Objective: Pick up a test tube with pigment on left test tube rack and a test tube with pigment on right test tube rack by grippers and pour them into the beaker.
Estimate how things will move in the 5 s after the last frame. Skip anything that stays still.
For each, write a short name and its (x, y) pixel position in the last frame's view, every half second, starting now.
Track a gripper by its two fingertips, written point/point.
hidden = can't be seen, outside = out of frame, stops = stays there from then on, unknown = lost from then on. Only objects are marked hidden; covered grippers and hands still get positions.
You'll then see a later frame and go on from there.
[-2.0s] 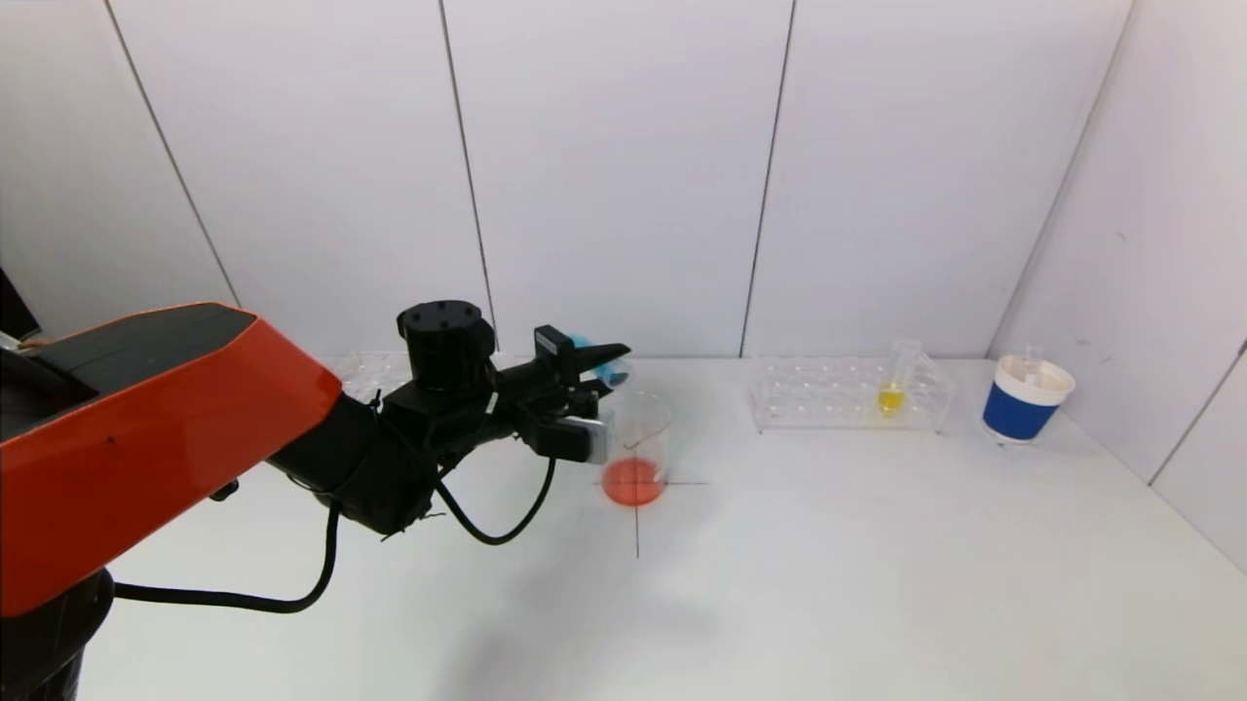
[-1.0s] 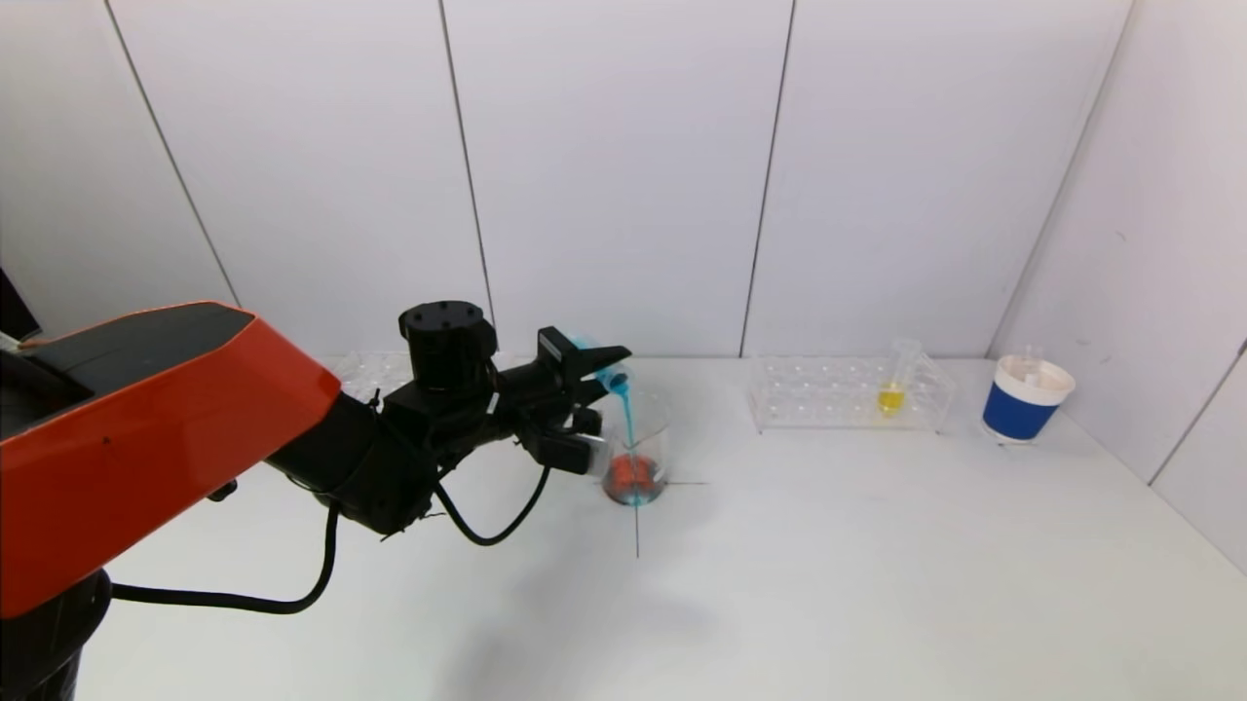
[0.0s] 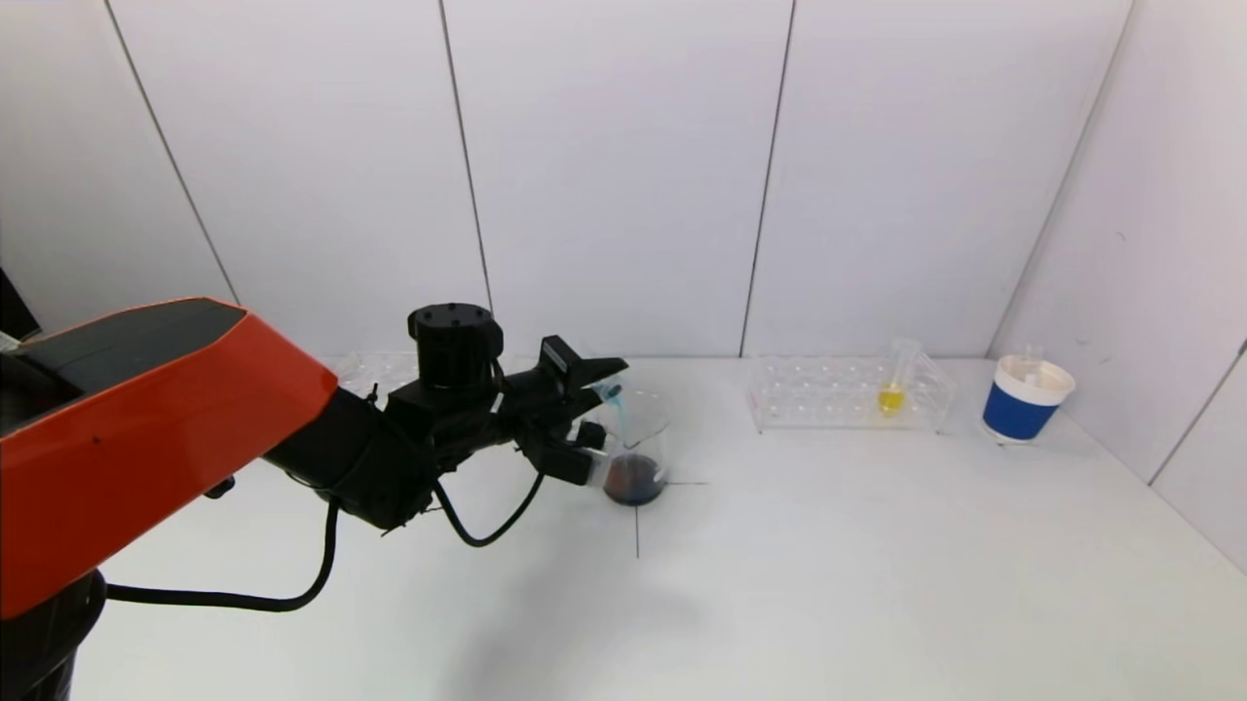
test tube with blue pigment: (586, 374) (586, 371) (586, 368) (585, 364) (573, 362) (541, 322) (510, 266) (480, 185) (383, 143) (295, 161) (238, 210)
robot's left gripper: (621, 359)/(617, 375) (627, 352)/(621, 368) (627, 347)/(620, 363) (625, 346)/(619, 362) (609, 343)/(605, 362) (594, 295)/(596, 318) (562, 205)/(574, 227) (511, 142)/(530, 162) (373, 74)/(398, 85) (271, 93)/(298, 98) (217, 160)/(242, 161)

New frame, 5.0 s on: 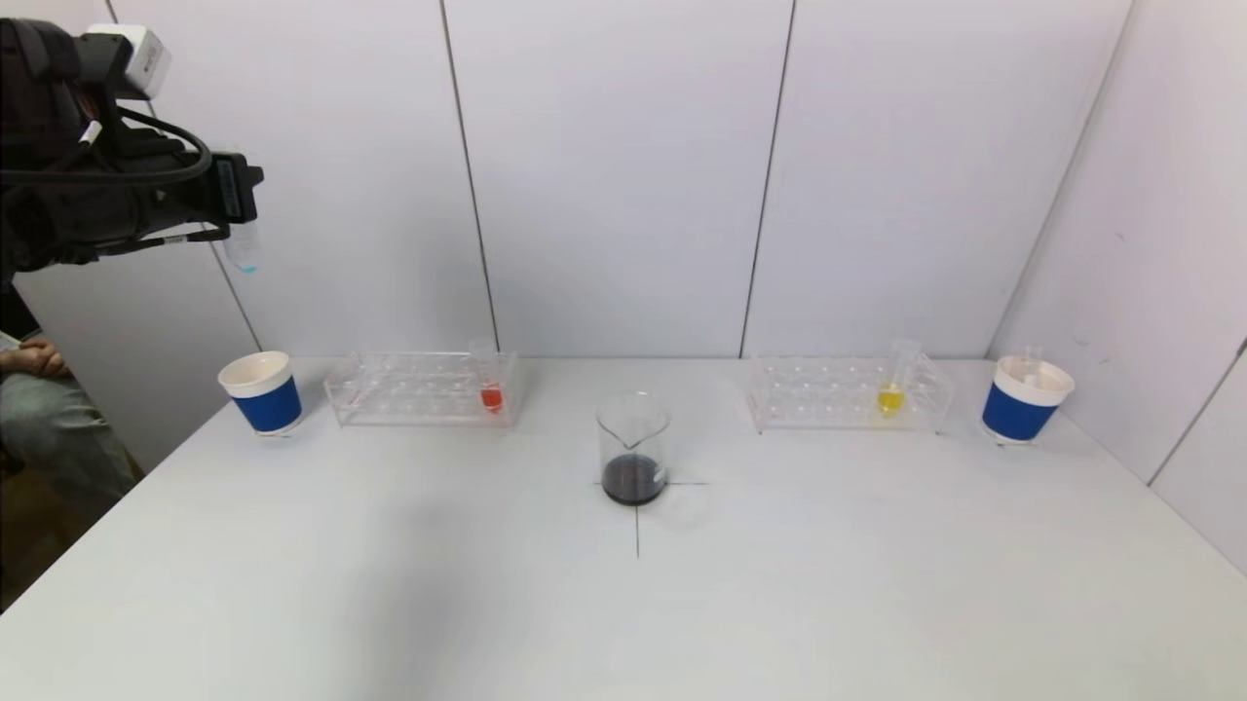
test tube with blue pigment: (238, 210) (192, 250) (201, 290) (225, 326) (247, 357) (255, 364) (255, 364) (251, 362) (251, 362) (258, 368) (264, 375)
robot's left gripper: (217, 160)/(242, 161) (166, 213)/(190, 213) (180, 261)/(203, 259) (219, 298)/(239, 296) (234, 322)/(253, 320) (239, 329)/(258, 327) (238, 328)/(257, 326) (237, 324)/(256, 322) (237, 324)/(256, 322) (234, 323)/(264, 320) (209, 325)/(287, 317)

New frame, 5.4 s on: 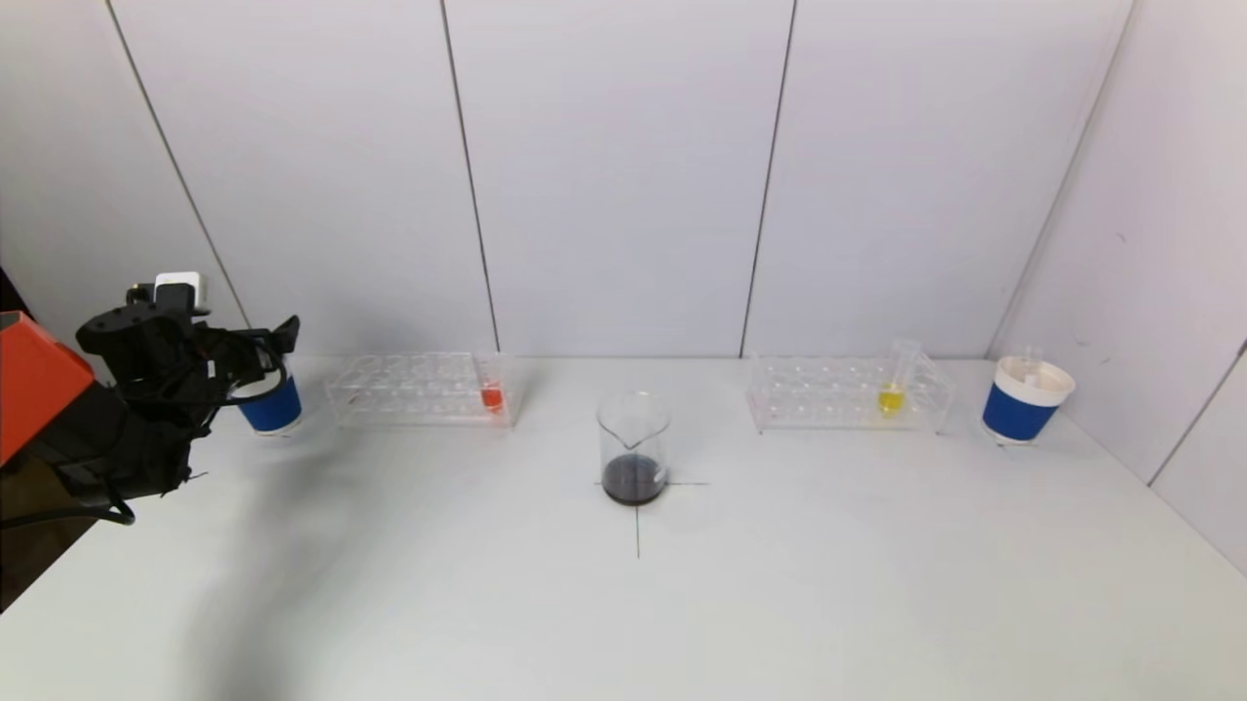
robot's left gripper: (205, 321)/(286, 313) (204, 296)/(289, 290) (209, 269)/(307, 268) (97, 314)/(226, 314) outside/(84, 479) outside outside outside stops

